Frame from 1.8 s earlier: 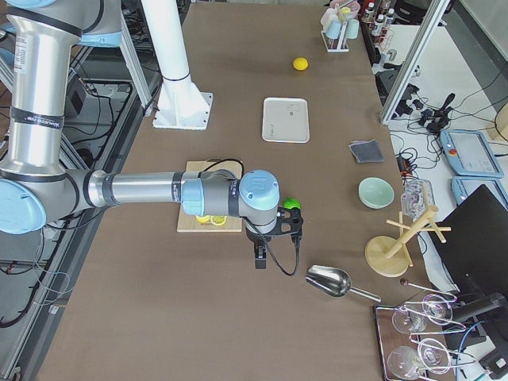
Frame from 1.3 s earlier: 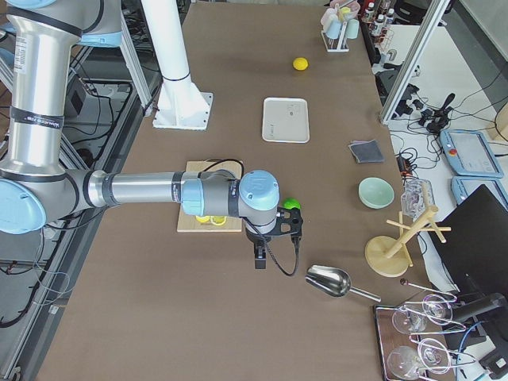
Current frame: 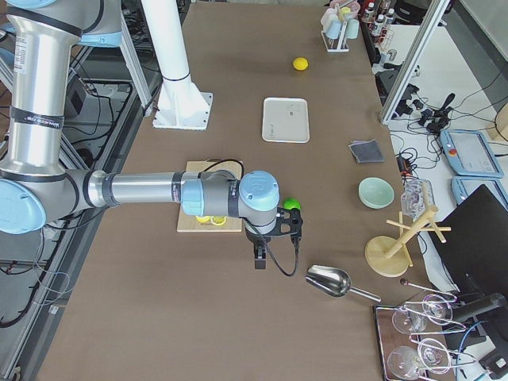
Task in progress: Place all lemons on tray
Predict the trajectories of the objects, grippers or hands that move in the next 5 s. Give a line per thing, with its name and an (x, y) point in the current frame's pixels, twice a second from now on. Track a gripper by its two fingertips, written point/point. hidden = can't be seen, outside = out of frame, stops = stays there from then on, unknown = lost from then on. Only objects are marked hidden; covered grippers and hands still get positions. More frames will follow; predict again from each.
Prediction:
robot's left gripper: outside outside outside outside outside outside (298, 2)/(296, 7) (302, 16)/(301, 20) (303, 22)/(303, 27) (303, 29)/(302, 34) (302, 32)/(301, 37)
robot's right gripper: (260, 235)/(260, 263) (260, 235)/(260, 263) (260, 234)/(260, 263) (260, 233)/(260, 261) (271, 223)/(271, 251) (284, 208)/(285, 235) (294, 204)/(298, 228) (298, 198)/(298, 221) (297, 189)/(295, 209) (295, 189)/(293, 208) (291, 195)/(289, 213)

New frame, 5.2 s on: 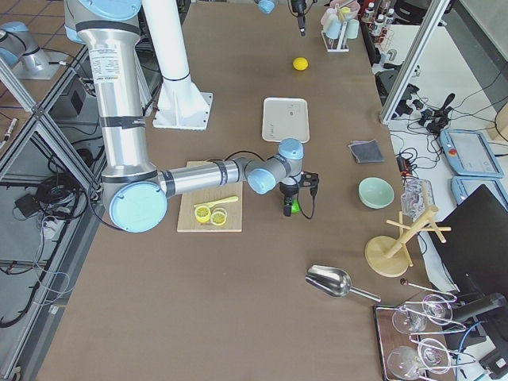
green lime: (291, 206) (295, 193) (299, 180) (301, 169) (300, 159) (298, 150) (298, 146) (298, 139) (297, 134) (296, 129) (295, 124)
robot's left gripper: (303, 33)/(302, 37) (303, 33)/(302, 38) (303, 36)/(302, 42) (301, 52)/(298, 58) (299, 54)/(294, 61) (302, 58)/(297, 65) (302, 62)/(297, 70) (303, 60)/(298, 65) (304, 64)/(302, 68) (300, 86)/(299, 91) (293, 95)/(293, 100)
robot's right gripper: (289, 198)/(287, 215) (290, 200)/(289, 210) (298, 181)/(296, 192) (298, 163)/(297, 175) (296, 154)/(294, 166) (295, 147)/(294, 159) (294, 143)/(293, 155) (294, 137)/(294, 149) (292, 124)/(291, 135) stops

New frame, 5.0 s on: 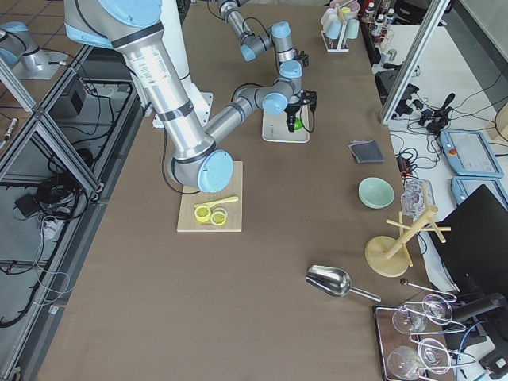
robot's left gripper: (294, 95)/(293, 100) (290, 97)/(289, 103) (289, 97)/(288, 103) (289, 95)/(288, 102) (292, 93)/(290, 100) (306, 76)/(302, 85) (310, 53)/(305, 61) (304, 37)/(298, 45) (302, 9)/(297, 17) outside outside
robot's right gripper: (292, 122)/(291, 131) (292, 124)/(292, 133) (290, 125)/(290, 134) (288, 128)/(288, 136) (295, 119)/(294, 133) (304, 117)/(305, 133) (307, 135)/(308, 153) (294, 166)/(297, 187) (276, 200)/(280, 223) (261, 222)/(262, 248) (257, 236)/(257, 264)

